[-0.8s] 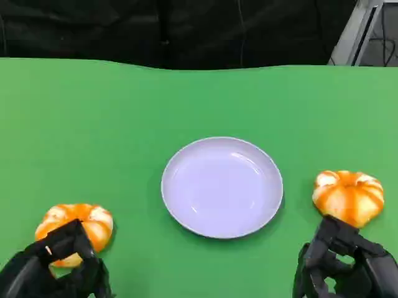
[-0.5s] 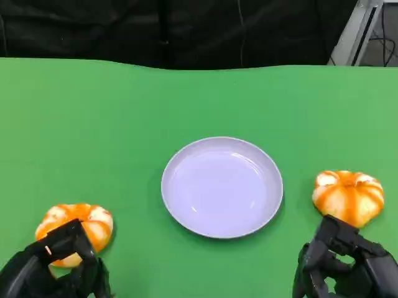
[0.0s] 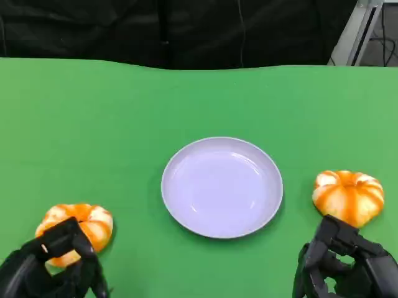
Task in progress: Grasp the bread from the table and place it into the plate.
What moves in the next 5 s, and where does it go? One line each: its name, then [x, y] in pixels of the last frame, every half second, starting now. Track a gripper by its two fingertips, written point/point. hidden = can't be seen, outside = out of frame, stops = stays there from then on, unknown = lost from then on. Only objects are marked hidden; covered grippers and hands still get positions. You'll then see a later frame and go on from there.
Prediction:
orange striped bread roll: [75, 235] [75, 235] [75, 235] [75, 235] [75, 235] [75, 235] [75, 235] [76, 234] [79, 230] [81, 225] [101, 215]
left gripper: [89, 261]/[91, 254] [104, 282]/[104, 222] [98, 289]/[101, 213] [90, 287]/[92, 211] [85, 280]/[85, 210] [84, 275]/[84, 209] [85, 273]/[86, 209] [87, 269]/[88, 210] [91, 258]/[90, 209] [95, 248]/[92, 207] [114, 235]/[112, 200]

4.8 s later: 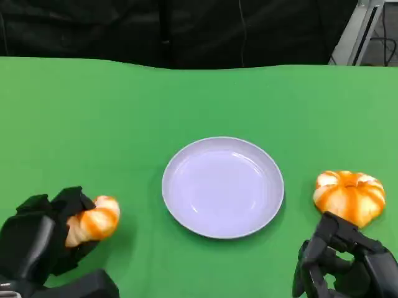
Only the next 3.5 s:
orange striped bread roll: [82, 222] [129, 203] [176, 185] [223, 166] [214, 188] [214, 193] stops
left gripper: [97, 241]/[93, 207] [141, 225]/[140, 189] [184, 208]/[187, 171] [228, 192]/[233, 153] [228, 210]/[238, 144] [200, 218]/[207, 166] [164, 222]/[168, 196] [135, 226]/[136, 220]

